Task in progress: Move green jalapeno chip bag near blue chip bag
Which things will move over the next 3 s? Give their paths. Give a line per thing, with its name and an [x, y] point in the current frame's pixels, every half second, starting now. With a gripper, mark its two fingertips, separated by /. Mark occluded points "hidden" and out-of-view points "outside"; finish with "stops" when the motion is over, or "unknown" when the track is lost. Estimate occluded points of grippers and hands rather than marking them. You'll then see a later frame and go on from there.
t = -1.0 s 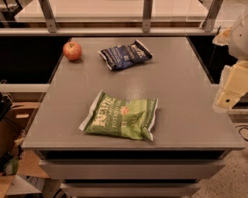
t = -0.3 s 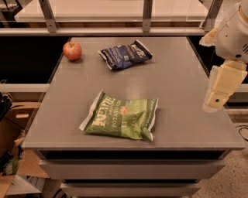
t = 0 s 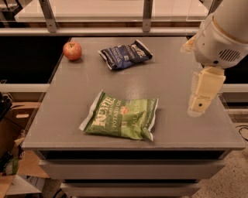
green jalapeno chip bag: [120, 117] [120, 117] [120, 117] [117, 115] [113, 112] [113, 109] [119, 104]
robot gripper: [194, 114]/[183, 50] [172, 124]/[157, 66] [152, 133]/[134, 82] [144, 128]/[130, 86] [136, 123]/[126, 91] [131, 117]/[125, 93] [134, 109]/[130, 90]

